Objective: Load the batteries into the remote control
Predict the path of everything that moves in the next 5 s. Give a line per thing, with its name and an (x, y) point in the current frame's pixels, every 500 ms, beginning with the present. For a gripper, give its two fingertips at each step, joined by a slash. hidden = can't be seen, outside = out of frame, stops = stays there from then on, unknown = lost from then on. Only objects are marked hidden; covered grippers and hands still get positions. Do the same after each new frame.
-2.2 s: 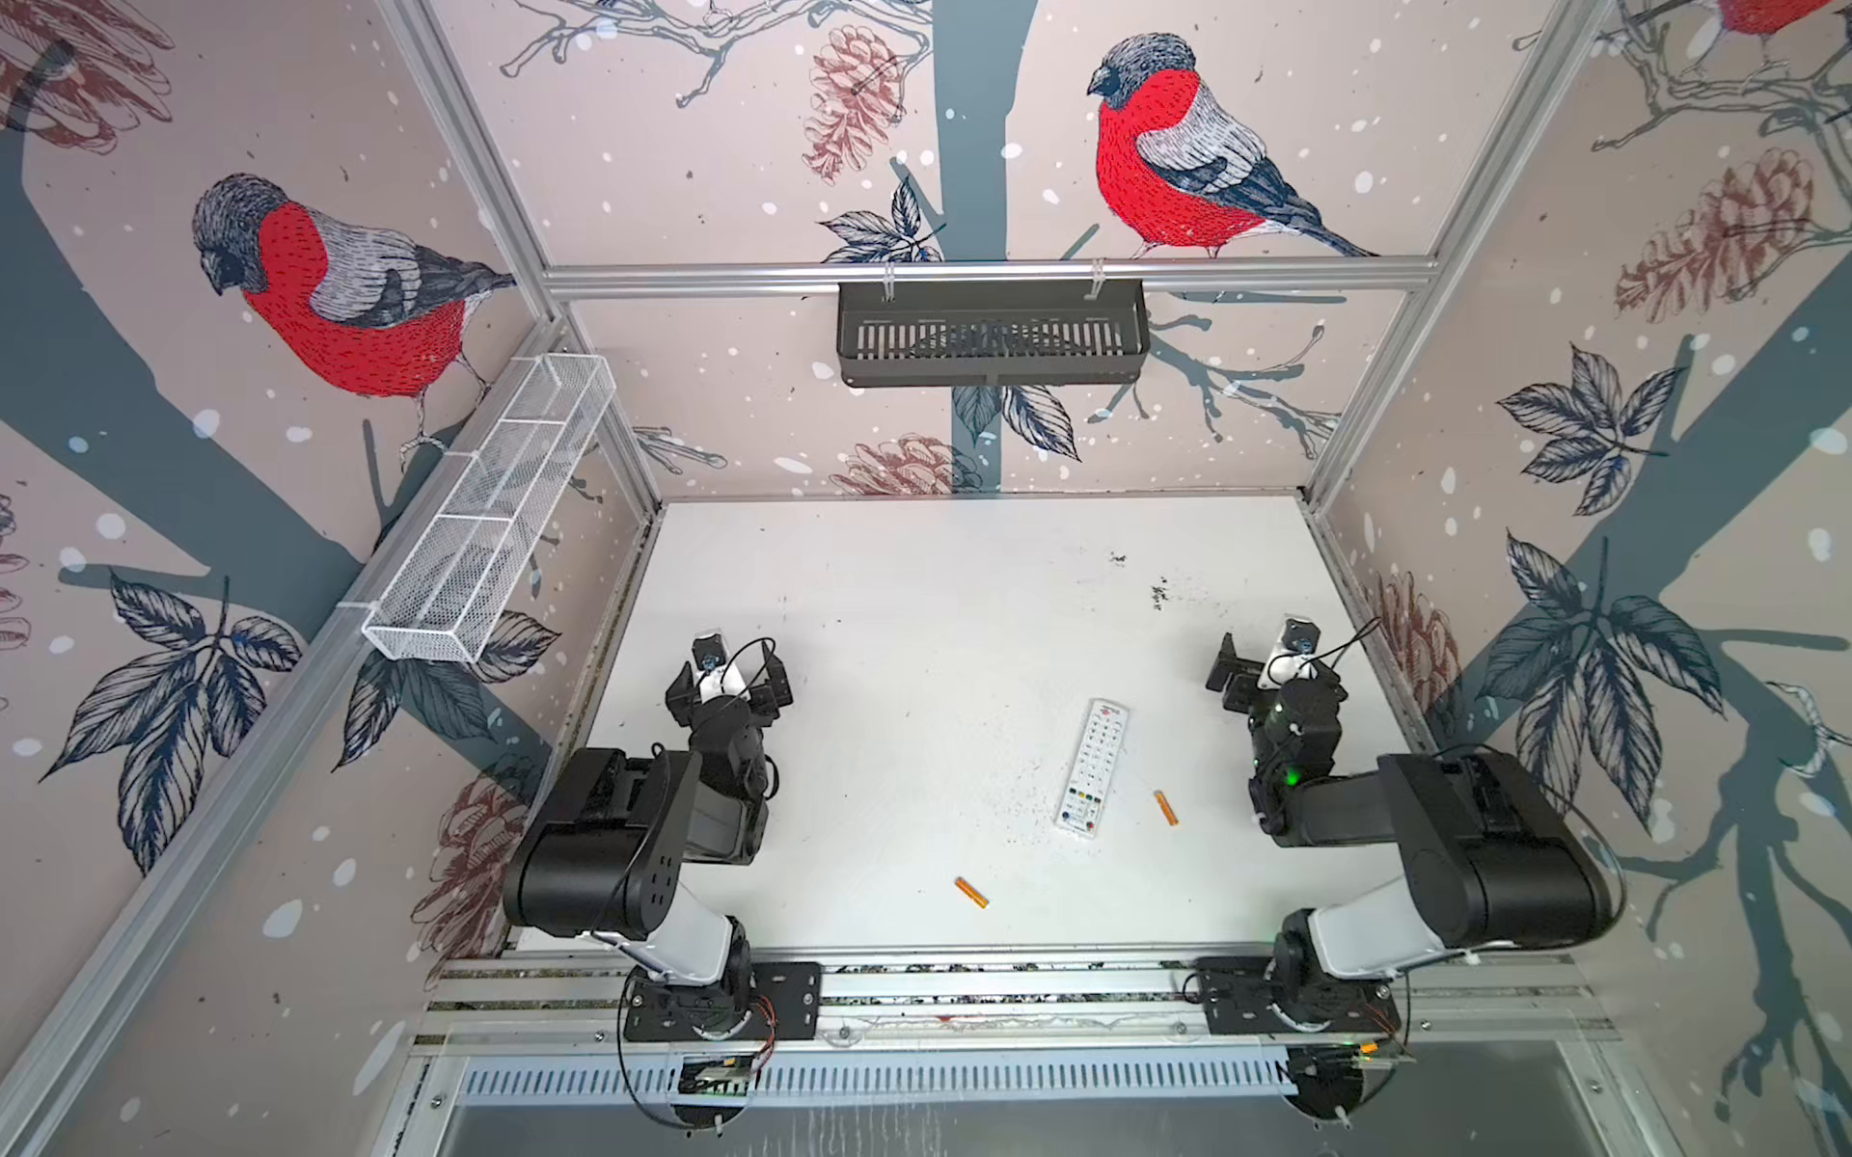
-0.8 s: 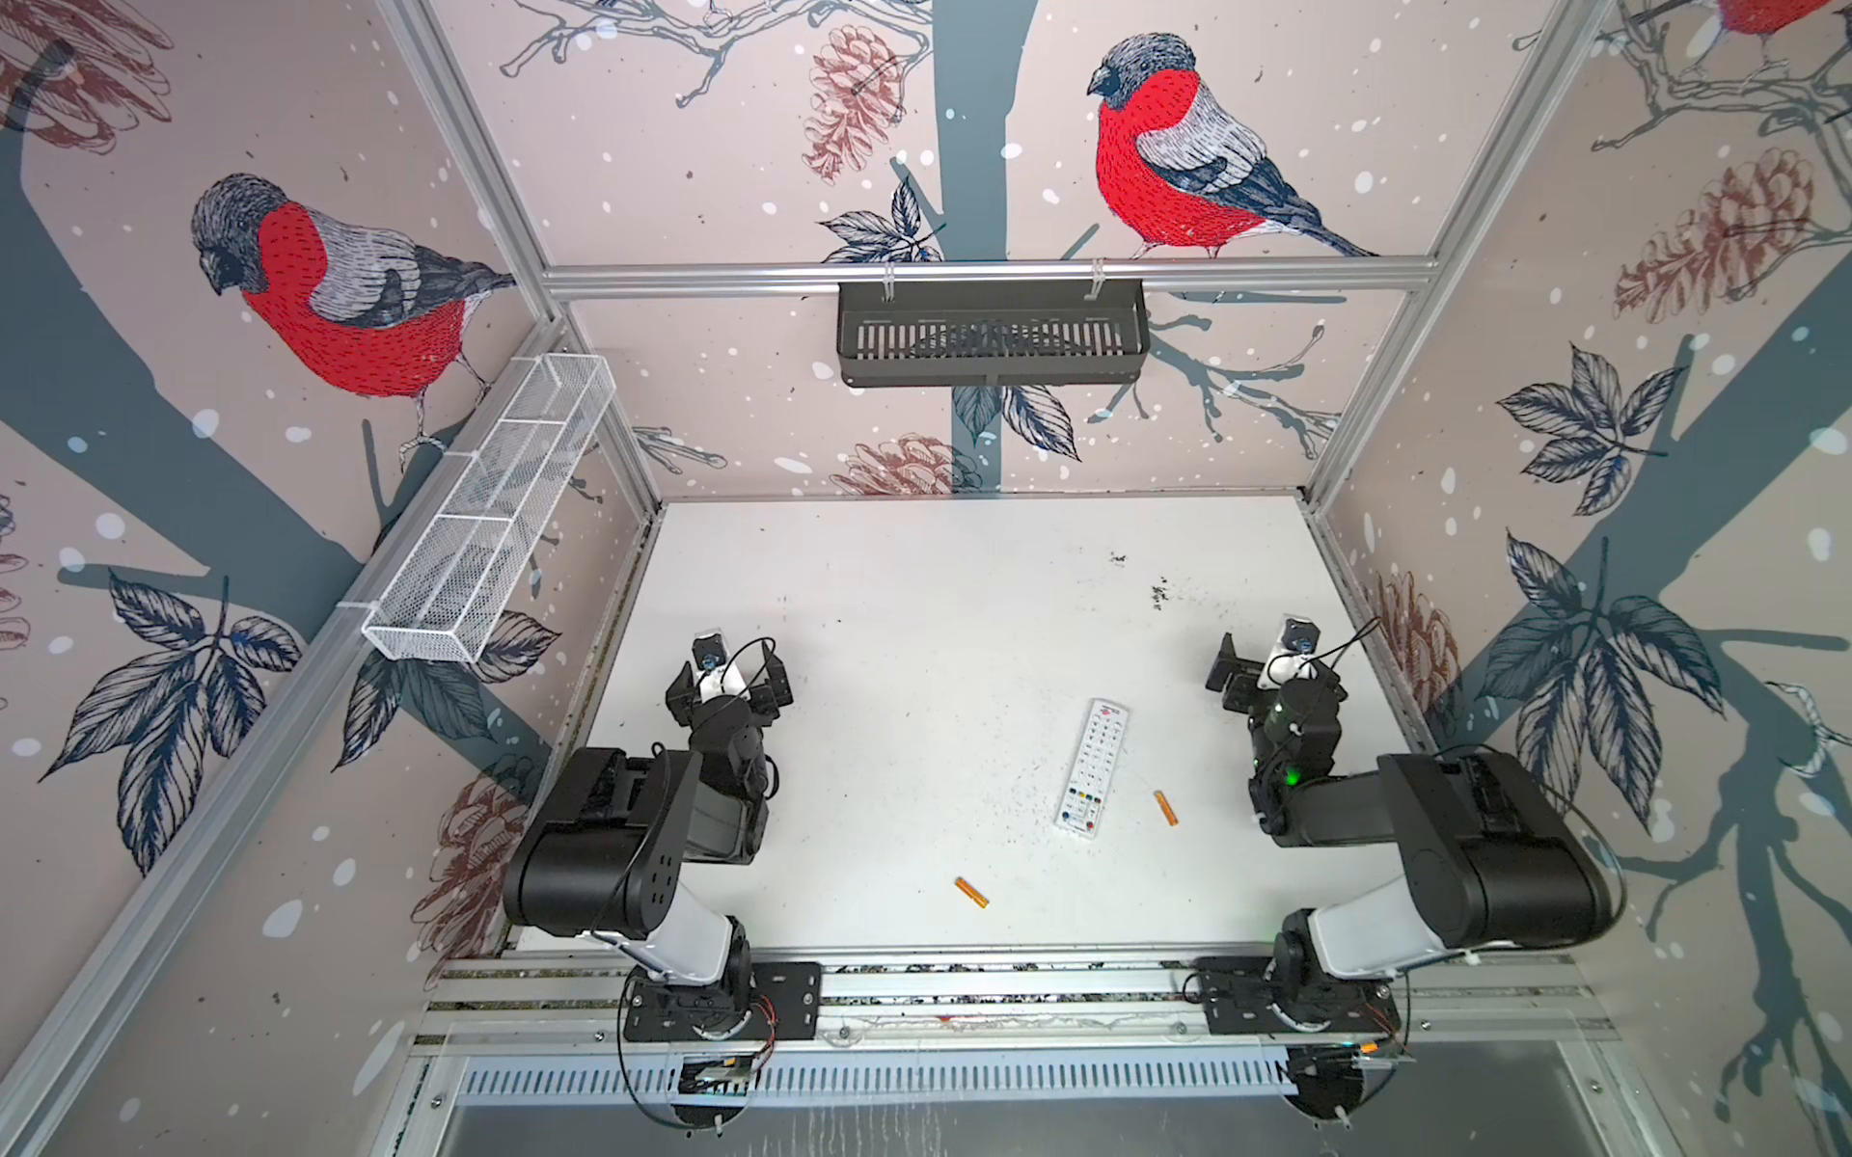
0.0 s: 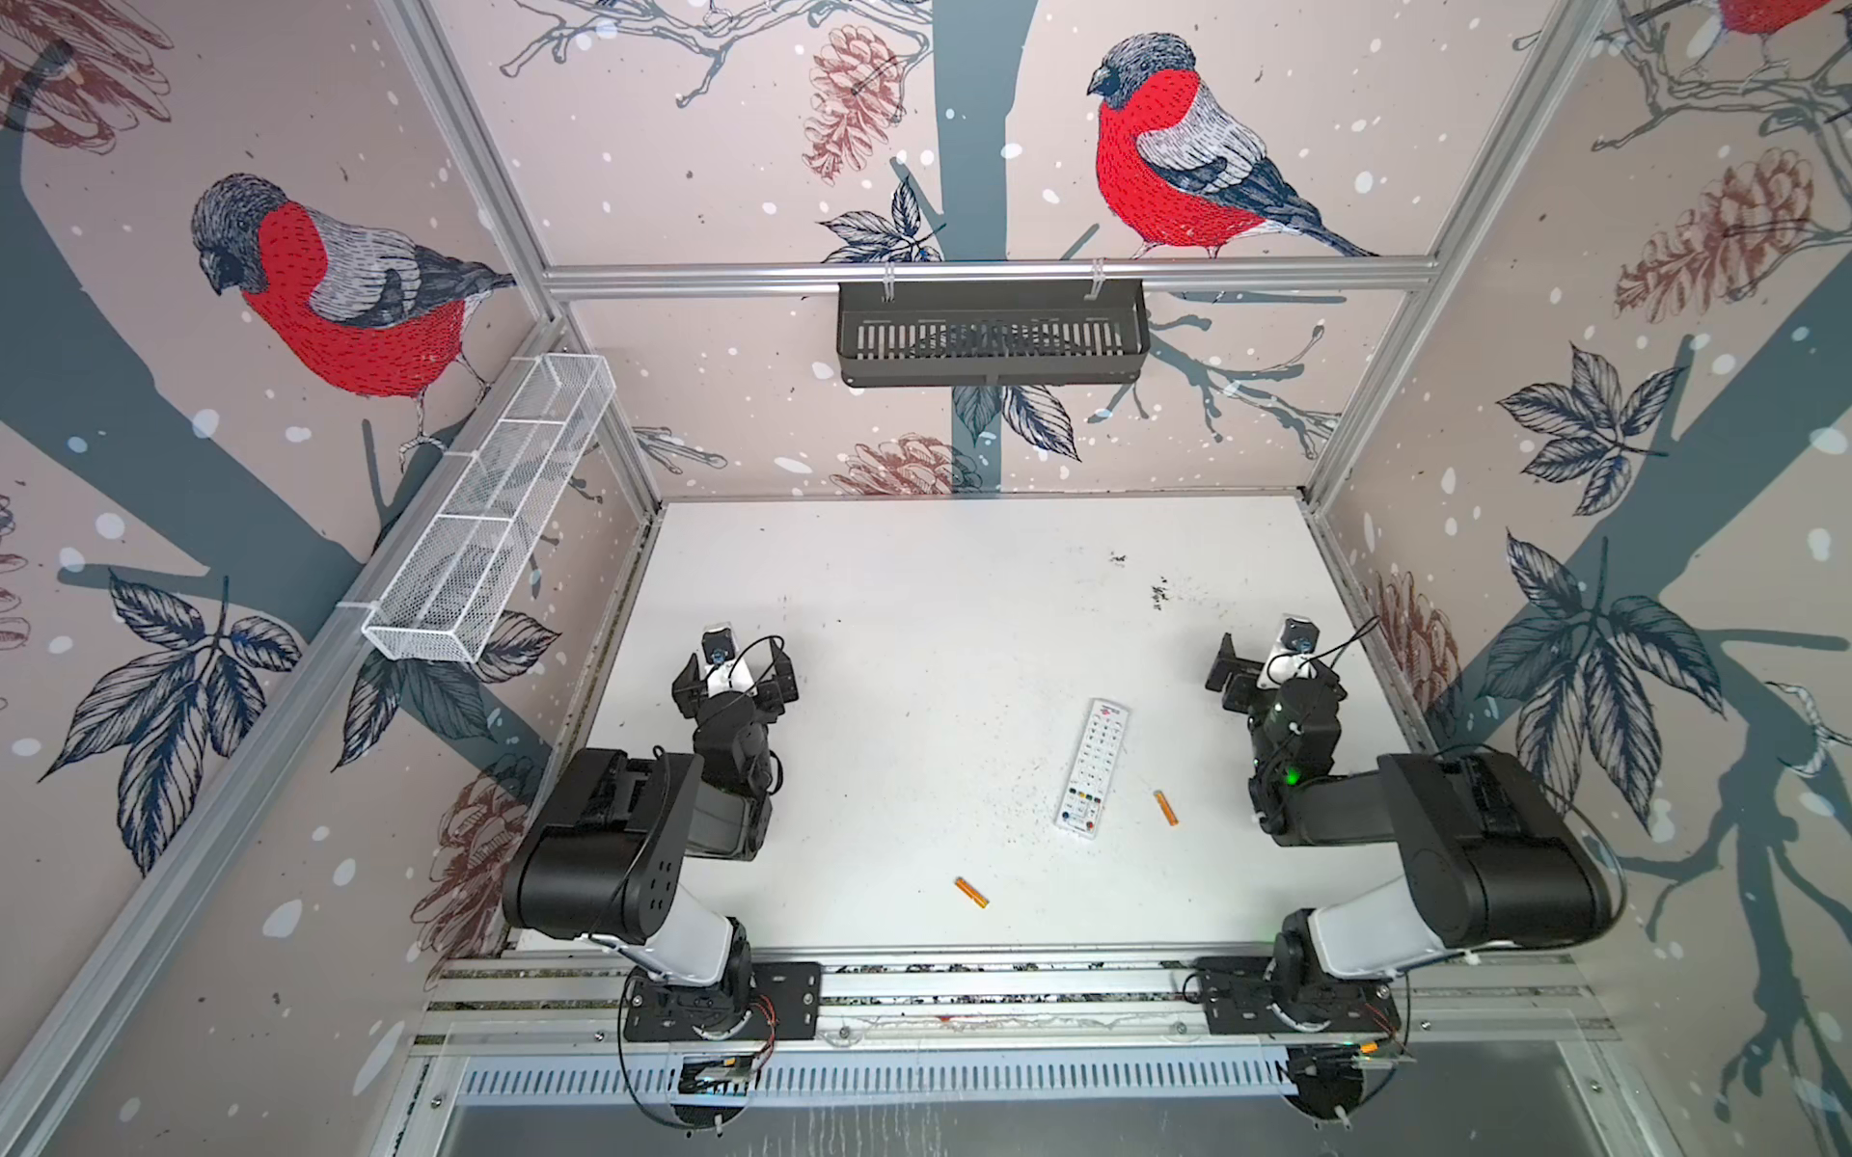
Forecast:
white remote control: (1091, 764) (1091, 764) (1091, 764) (1091, 764) (1088, 761) (1068, 740) hidden (1048, 683) stops
robot's left gripper: (697, 657)/(769, 641) (716, 609)/(792, 592) (852, 629)/(928, 636) (1022, 748)/(1087, 789) (1051, 773)/(1116, 813) (994, 750)/(1059, 777) (939, 686)/(1002, 702) (948, 667)/(1011, 681) (951, 661)/(1013, 673) (991, 662)/(1054, 676) (1005, 668)/(1064, 673)
robot's right gripper: (1227, 638)/(1301, 653) (1225, 639)/(1299, 652) (1219, 580)/(1295, 596) (1201, 619)/(1274, 644) (1231, 646)/(1304, 678) (1190, 657)/(1258, 678) (1121, 655)/(1185, 661) (1102, 683)/(1167, 675) (1065, 717)/(1127, 705) (1121, 687)/(1188, 688) (1127, 676)/(1194, 677)

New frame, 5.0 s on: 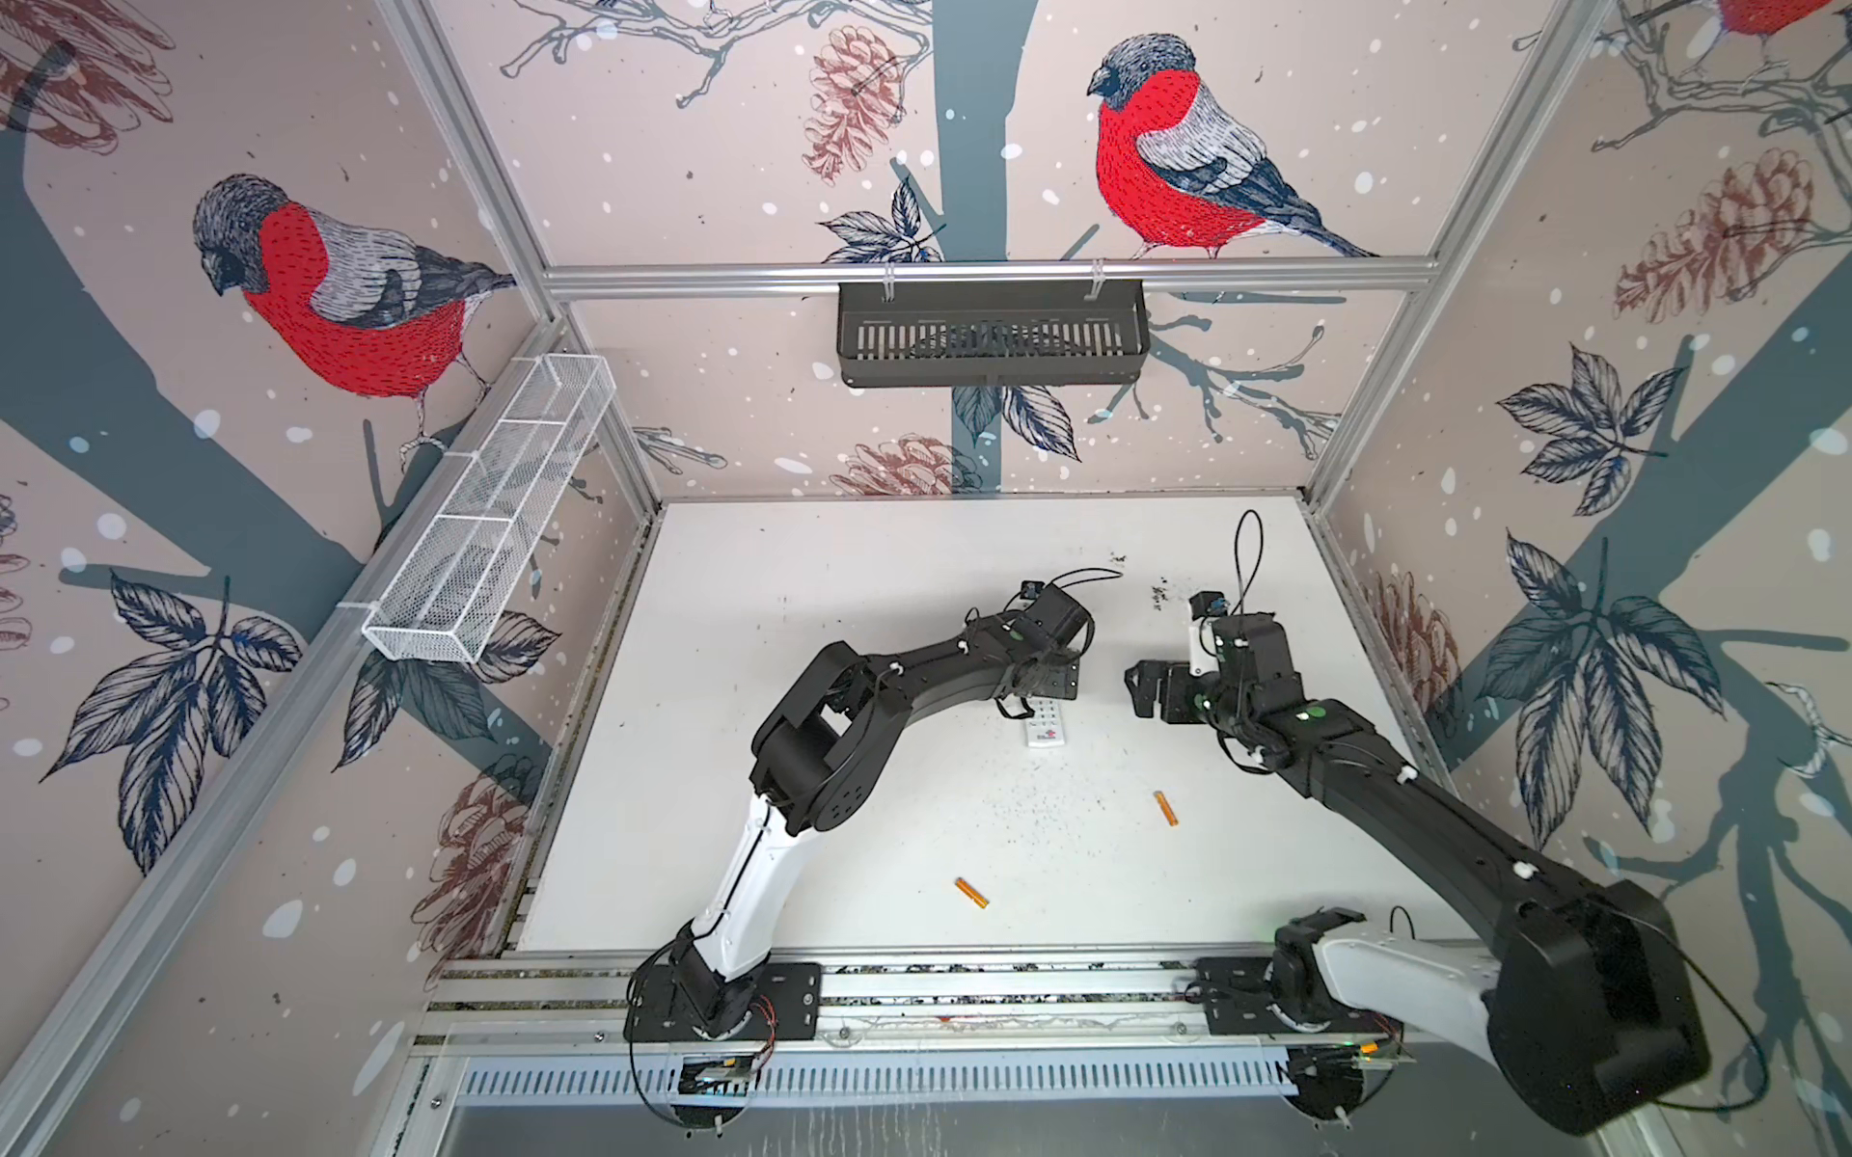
white remote control: (1042, 694) (1039, 695) (1019, 698) (975, 709) (958, 709) (955, 723) (955, 712) (969, 685) (974, 676) (967, 682) (958, 686)
robot's left gripper: (1005, 668)/(1064, 673) (1016, 658)/(1058, 662) (1009, 664)/(1042, 668) (982, 657)/(1011, 667) (970, 649)/(980, 672) (970, 664)/(968, 690) (967, 656)/(965, 705) (940, 629)/(974, 659) (948, 641)/(978, 662) (965, 660)/(977, 669) (962, 659)/(970, 664)
robot's right gripper: (1127, 676)/(1194, 677) (1126, 679)/(1192, 680) (1121, 688)/(1185, 689) (1046, 723)/(1083, 695) (971, 787)/(977, 723) (939, 789)/(936, 723) (932, 754)/(935, 722) (945, 725)/(964, 697) (961, 728)/(987, 699) stops

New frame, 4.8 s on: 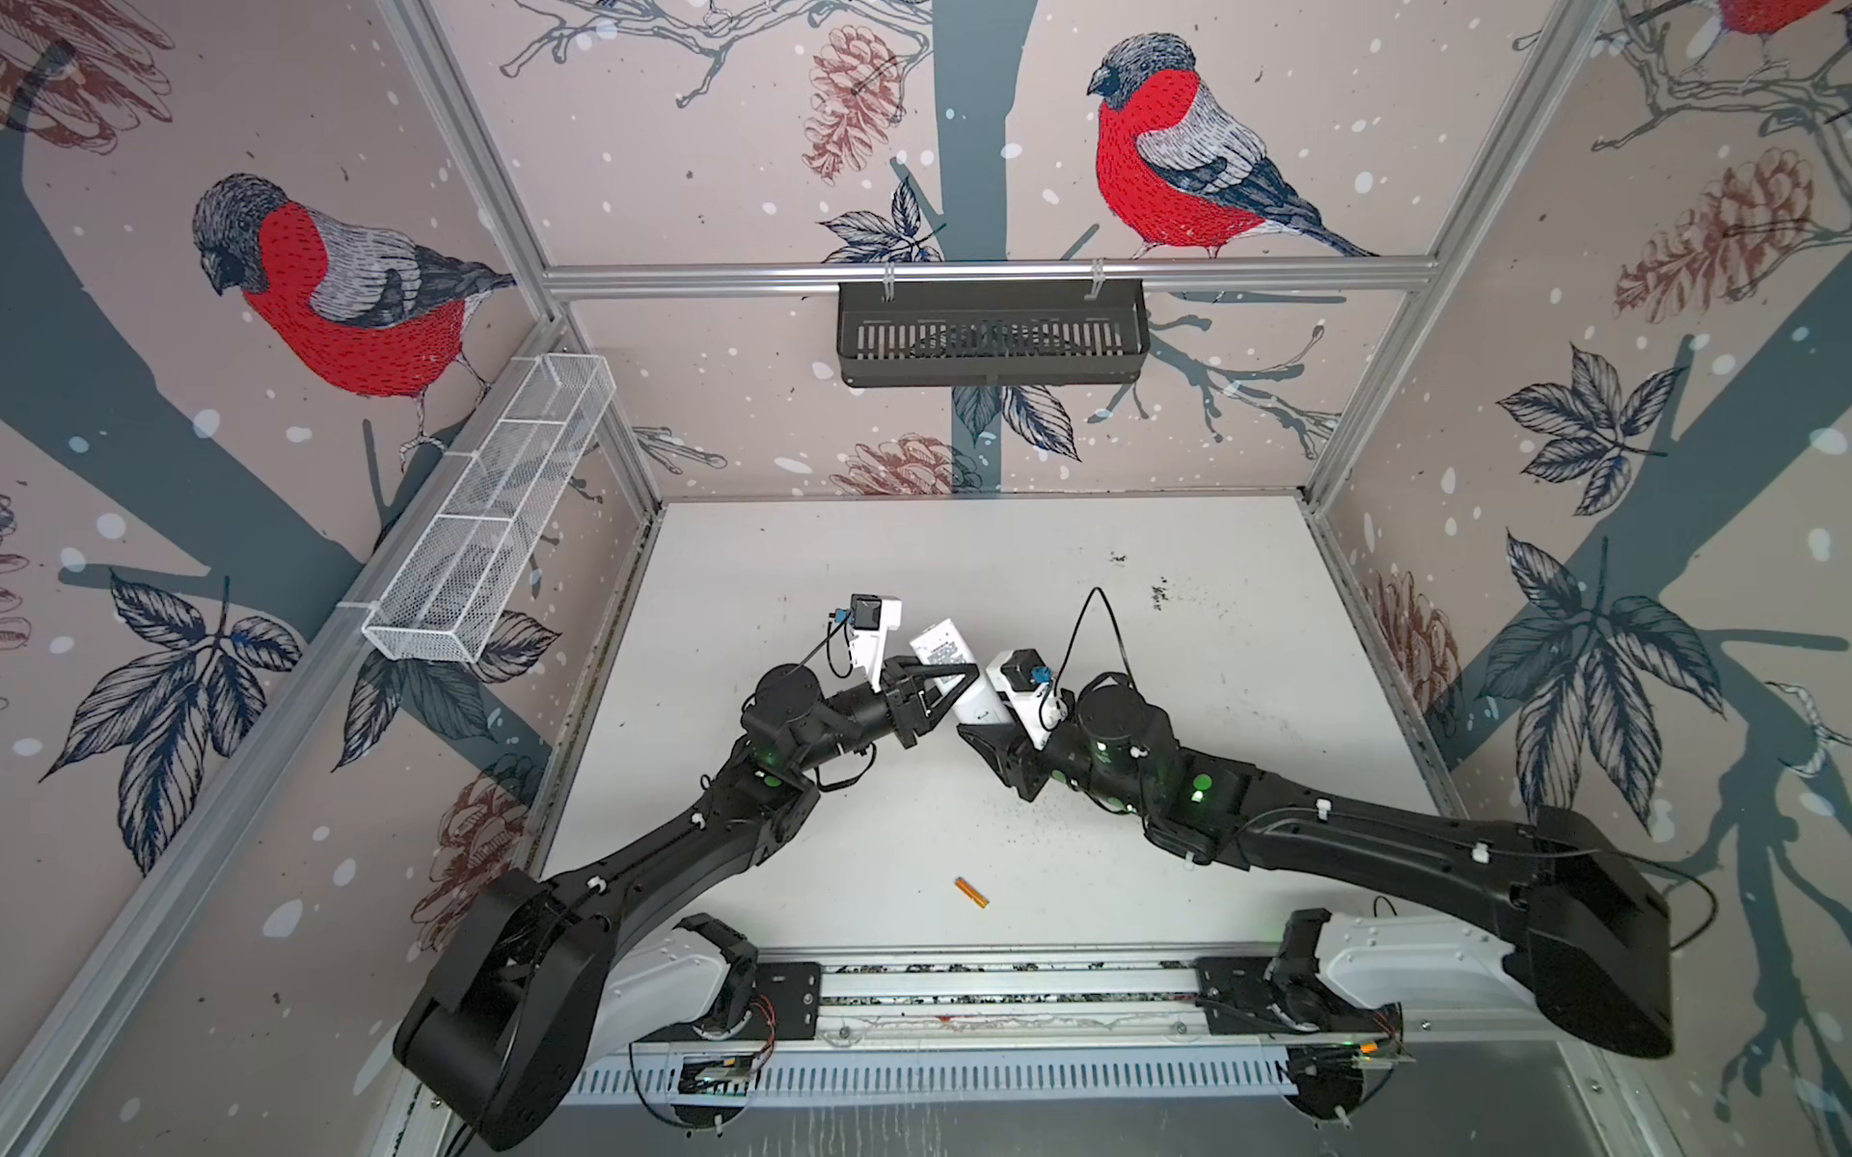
white remote control: (969, 686) (935, 688) (907, 706) (886, 708) (874, 709) (862, 712) (854, 723) (861, 726) (865, 728) (872, 724) (876, 718)
white battery cover: (990, 714) (958, 720) (934, 733) (915, 732) (903, 735) (894, 735) (883, 743) (887, 748) (888, 749) (898, 747) (902, 739)
robot's left gripper: (968, 663)/(975, 668) (927, 661)/(936, 663) (882, 685)/(893, 685) (870, 685)/(880, 684) (860, 690)/(870, 688) (850, 694)/(860, 692) (838, 704)/(849, 701) (848, 710)/(859, 709) (848, 710)/(860, 708) (856, 704)/(868, 703) (859, 698)/(870, 698)
robot's right gripper: (962, 726)/(986, 699) (975, 700)/(1023, 665) (938, 707)/(985, 699) (904, 712)/(947, 707) (891, 714)/(931, 713) (877, 715)/(918, 718) (871, 728)/(917, 726) (883, 733)/(931, 727) (901, 730)/(949, 723) (896, 716)/(945, 707) (906, 713)/(952, 700)

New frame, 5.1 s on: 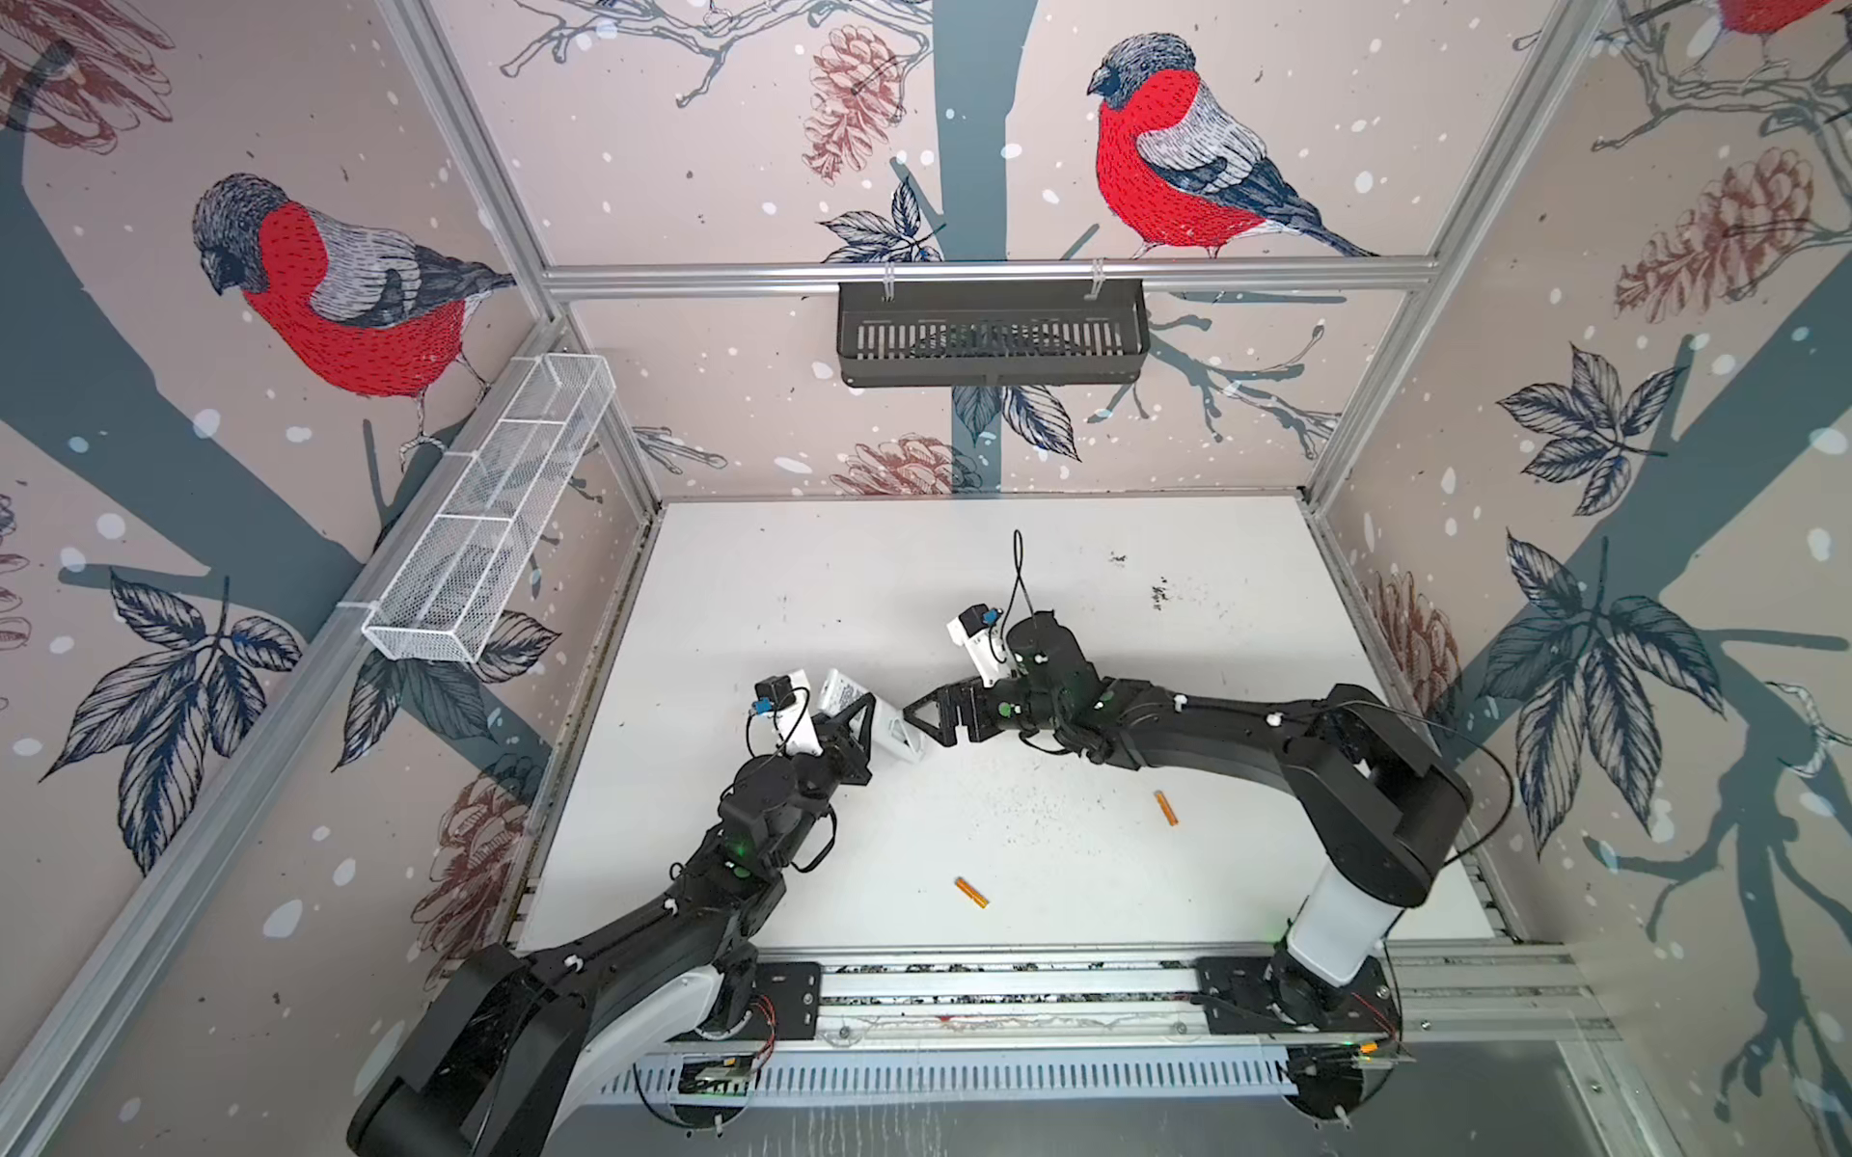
white remote control: (877, 717) (893, 704) (896, 706) (892, 707) (884, 706) (880, 700) (891, 702) (907, 708) (913, 713) stops
white battery cover: (903, 738) (919, 727) (923, 728) (924, 724) (944, 712) (995, 697) hidden hidden (1088, 691) stops
robot's left gripper: (860, 697)/(871, 696) (878, 683)/(889, 684) (882, 684)/(893, 685) (880, 686)/(891, 687) (868, 687)/(880, 687) (864, 682)/(875, 682) (884, 680)/(895, 682) (902, 689)/(913, 693) stops
robot's right gripper: (905, 715)/(949, 699) (911, 725)/(942, 699) (910, 724)/(929, 705) (911, 717)/(922, 705) (933, 708)/(943, 698) (1018, 686)/(1032, 683) (1076, 687)/(1095, 684) (1079, 687)/(1112, 681) (1111, 734)/(1160, 730) (1119, 777)/(1171, 780) (1129, 805)/(1165, 809)

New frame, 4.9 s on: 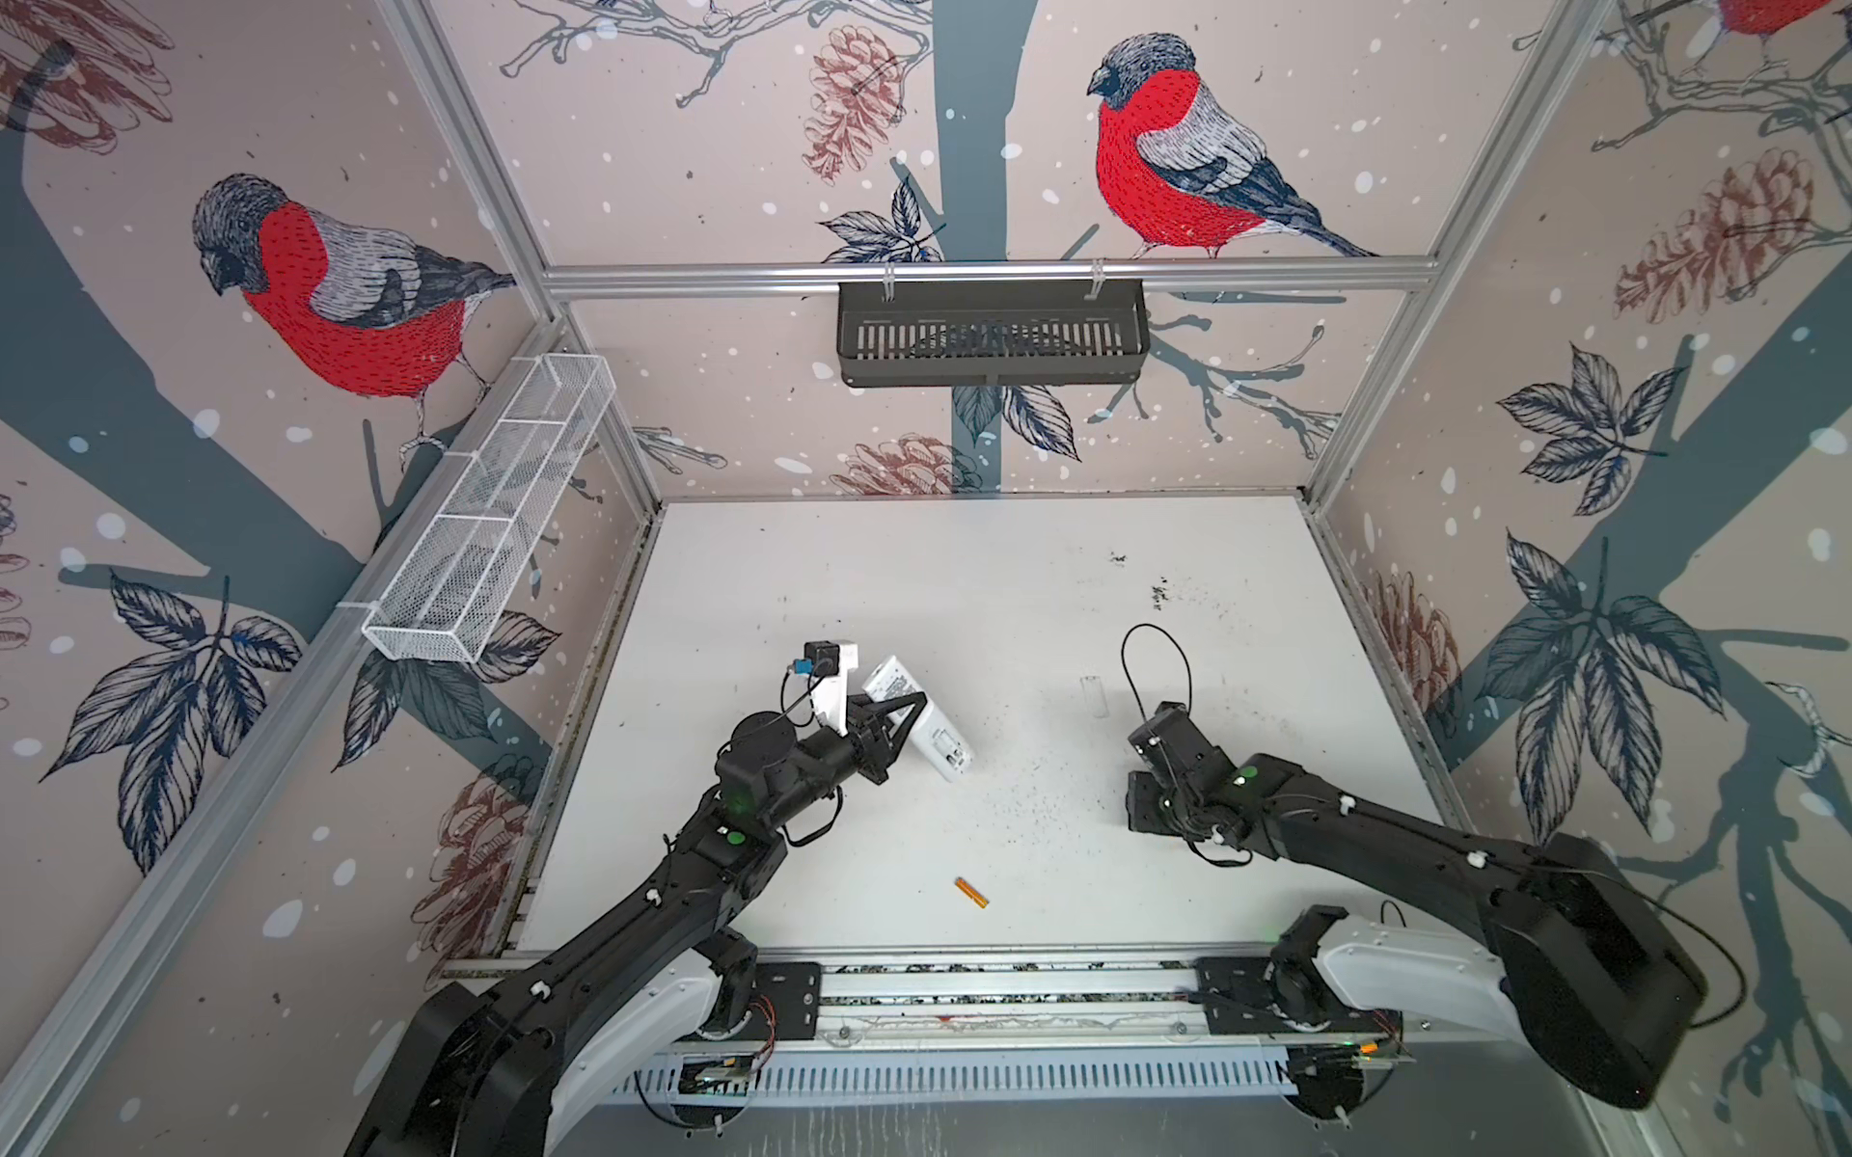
orange battery: hidden hidden hidden hidden (1058, 772) (1007, 769) (966, 767) (961, 766) (951, 764) stops
robot's right gripper: (1128, 803)/(1166, 807) (1131, 822)/(1156, 824) (1132, 826)/(1148, 827) (1117, 821)/(1128, 820) (1050, 780)/(1058, 775) (985, 786)/(991, 777) (971, 783)/(979, 775) (969, 782)/(977, 775) (959, 777)/(968, 770) stops

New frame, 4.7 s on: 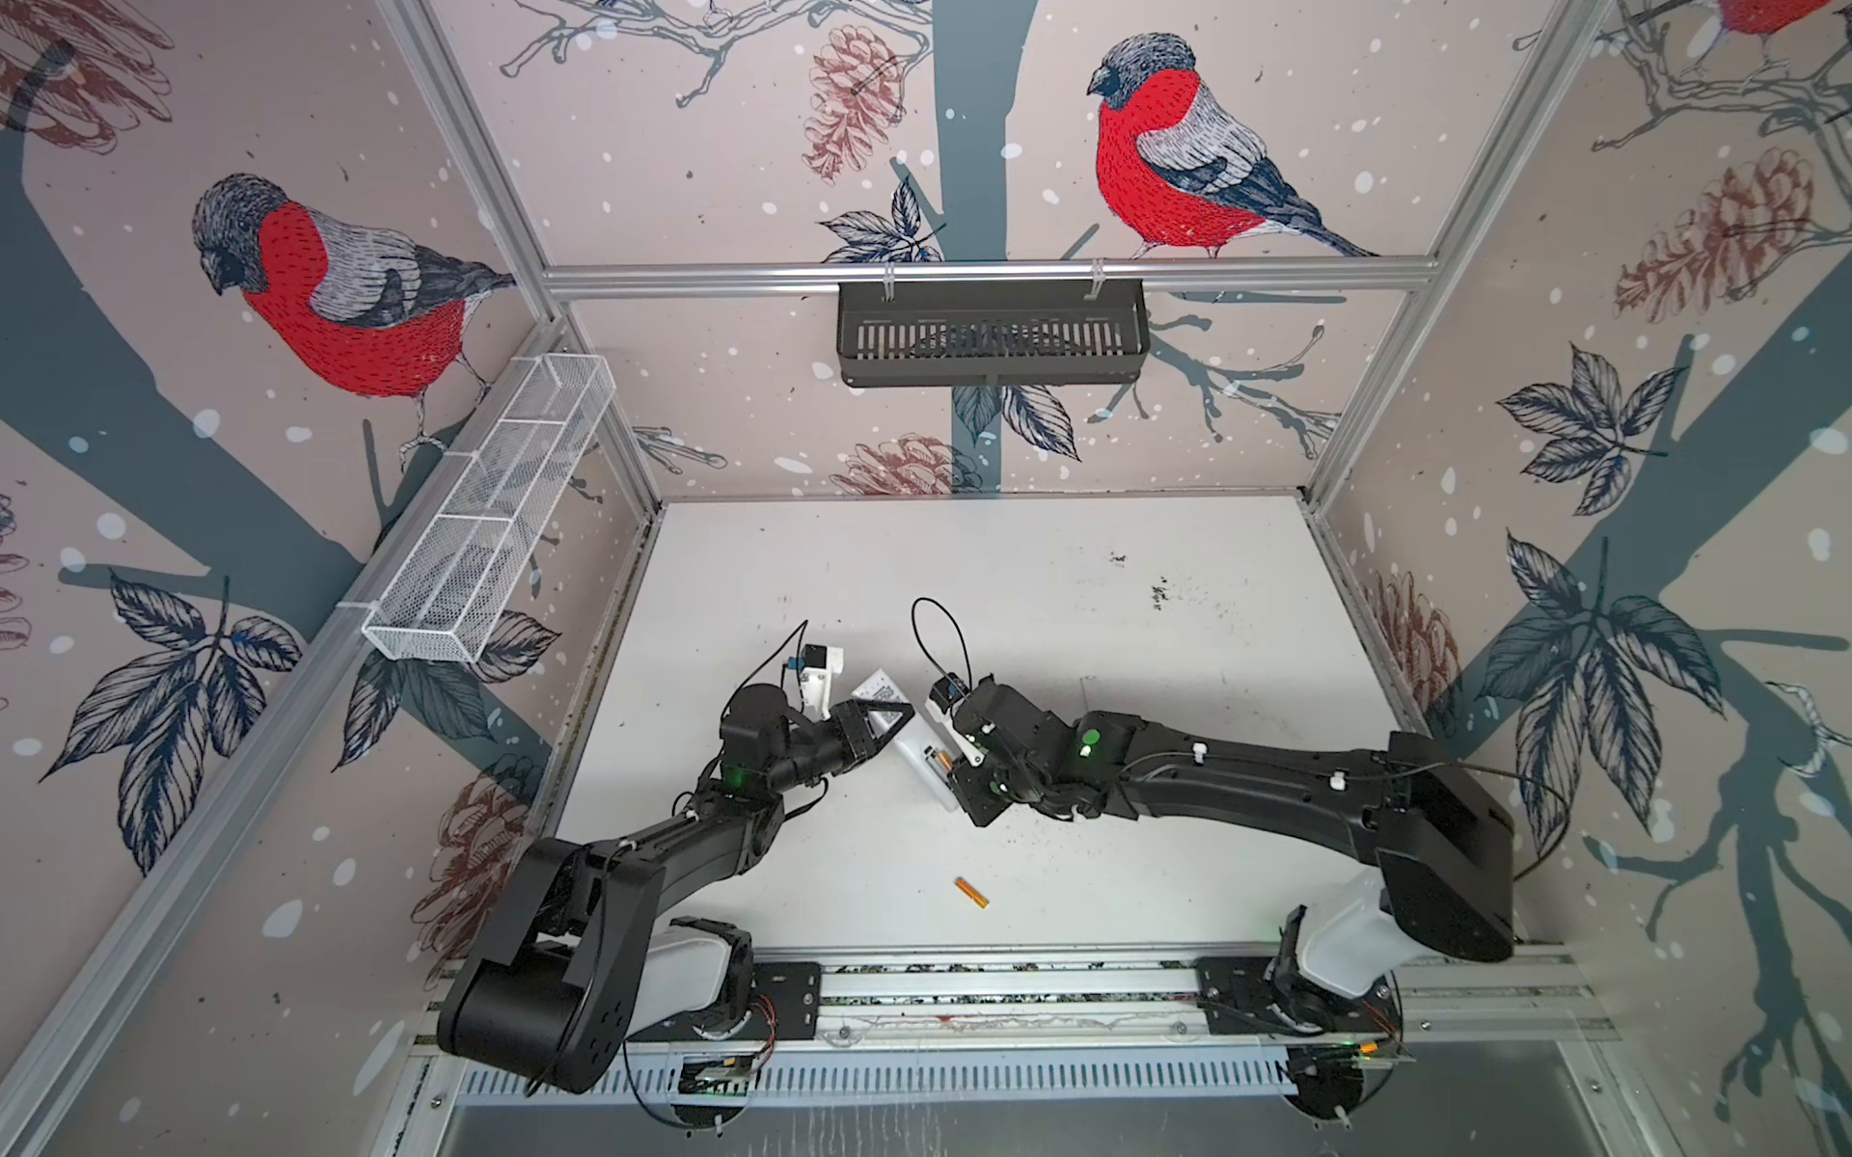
robot's right gripper: (951, 779)/(960, 773) (949, 783)/(958, 776) (949, 781)/(959, 773) (944, 777)/(958, 766) (957, 771)/(971, 759) (945, 772)/(956, 762) (946, 767)/(953, 761) (943, 759)/(948, 755) (935, 757)/(940, 753) (925, 749)/(930, 745) (934, 744)/(944, 736)

